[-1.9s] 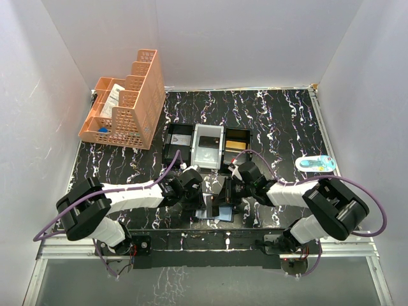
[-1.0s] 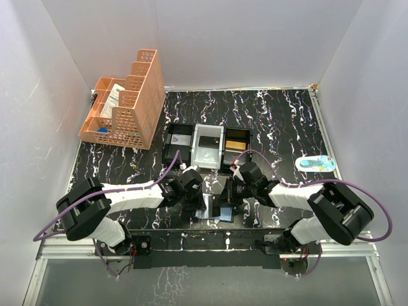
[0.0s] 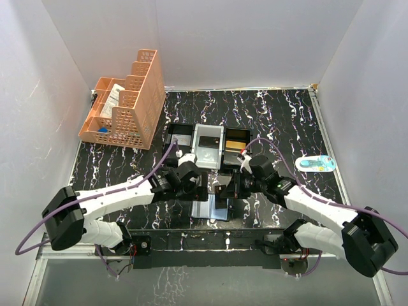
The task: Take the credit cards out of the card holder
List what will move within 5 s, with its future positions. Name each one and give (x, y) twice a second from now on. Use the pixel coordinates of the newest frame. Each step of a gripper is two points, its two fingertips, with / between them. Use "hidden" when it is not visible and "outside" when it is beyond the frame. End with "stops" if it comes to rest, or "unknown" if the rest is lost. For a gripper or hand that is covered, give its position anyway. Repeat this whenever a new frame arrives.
black credit card: (221, 196) (218, 182) (218, 150) hidden hidden hidden hidden hidden hidden hidden hidden
robot's left gripper: (185, 195)/(206, 196) (153, 171)/(175, 171) (132, 172)/(155, 169) (124, 170)/(147, 165) (118, 172)/(142, 165) (115, 172)/(138, 165) stops
robot's right gripper: (221, 196)/(221, 196) (218, 183)/(218, 183) (218, 148)/(218, 148) (216, 128)/(216, 128) (208, 138)/(208, 138) (207, 139)/(207, 139) (210, 133)/(210, 133) (210, 136)/(210, 136) (210, 138)/(211, 135) (208, 142)/(211, 135) (207, 144)/(210, 135)

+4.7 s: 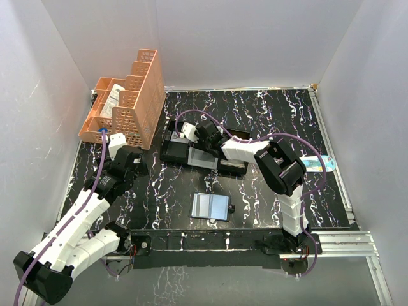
robot's left gripper: (115, 173)/(138, 166) (115, 173)/(138, 166) (115, 173)/(138, 166) (116, 174)/(139, 166) (118, 174)/(141, 167) (118, 174)/(141, 167) (118, 174)/(141, 167) (123, 172)/(146, 166) (162, 188)/(176, 183) (176, 206)/(184, 203) (180, 211)/(186, 209)
robot's right gripper: (208, 143)/(211, 135) (205, 144)/(209, 134) (199, 128)/(212, 118) (212, 147)/(230, 143) (202, 192)/(214, 191) (197, 198)/(208, 197) (196, 200)/(208, 199) stops

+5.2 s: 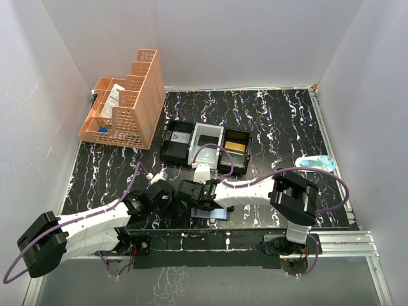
robot's left gripper: (181, 210)/(185, 208) (185, 208)/(189, 206) (188, 210)/(192, 209) (188, 209)/(191, 208) (188, 210)/(191, 209) (188, 209)/(192, 208) (191, 208)/(195, 207) (194, 210)/(198, 209) (196, 211)/(200, 210) (205, 204)/(208, 203) (216, 206)/(221, 206)
robot's right gripper: (195, 201)/(206, 200) (194, 201)/(204, 200) (194, 201)/(204, 200) (194, 201)/(204, 200) (194, 201)/(203, 200) (194, 201)/(203, 201) (194, 201)/(203, 201) (194, 200)/(203, 200) (193, 198)/(210, 198) (205, 190)/(221, 192) (216, 190)/(231, 193)

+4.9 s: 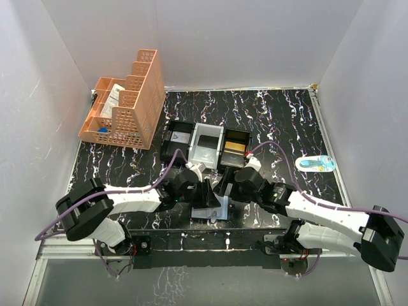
robot's left gripper: (215, 205)/(220, 204) (210, 203)/(217, 203) (204, 208)/(210, 207) (210, 207)/(213, 207) stops
robot's right gripper: (215, 190)/(231, 194) (215, 195)/(221, 196) (215, 201)/(220, 201) (220, 204)/(222, 204) stops

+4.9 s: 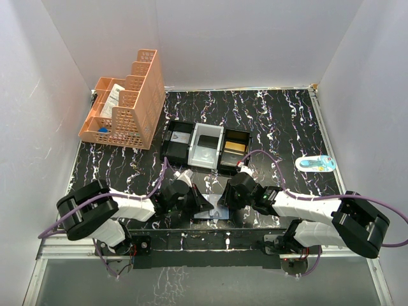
silver credit card: (214, 207) (209, 205) (203, 200) (194, 198) (184, 194) (180, 179) (183, 180) stops
robot's left gripper: (213, 206)/(213, 206) (207, 206)/(207, 206) (202, 200)/(202, 200) (187, 201)/(187, 201) (183, 195)/(183, 195) (176, 179)/(176, 179) (181, 182)/(181, 182) stops
robot's right gripper: (220, 202)/(222, 203) (220, 202)/(223, 203) (211, 201)/(215, 201) (204, 204)/(209, 204) (207, 199)/(217, 199) (199, 181)/(214, 179) (197, 176)/(206, 176) (190, 181)/(195, 182) (187, 184)/(188, 185) (184, 185)/(185, 185) (184, 184)/(184, 184)

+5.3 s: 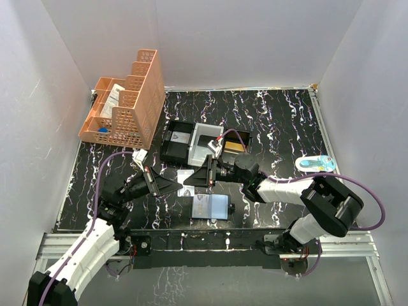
silver credit card: (186, 183) (186, 179) (187, 175) (184, 152) hidden hidden hidden hidden hidden hidden hidden
black and grey three-compartment tray: (205, 147) (205, 147) (205, 147) (205, 147) (205, 147) (206, 147) (209, 146) (210, 145) (212, 145) stops
robot's left gripper: (182, 185)/(182, 185) (181, 186)/(182, 185) (157, 174)/(171, 171) (129, 164)/(151, 160) (119, 166)/(142, 160) (121, 165)/(143, 159) (121, 165)/(144, 159) (115, 164)/(138, 157) (114, 164)/(136, 157) (104, 167)/(126, 157) (100, 168)/(123, 157)
robot's right gripper: (184, 182)/(184, 182) (184, 181)/(184, 181) (185, 172)/(185, 172) (183, 149)/(183, 149) (177, 139)/(177, 139) (185, 139)/(185, 139) (186, 139)/(186, 139) (183, 134)/(183, 134) stops

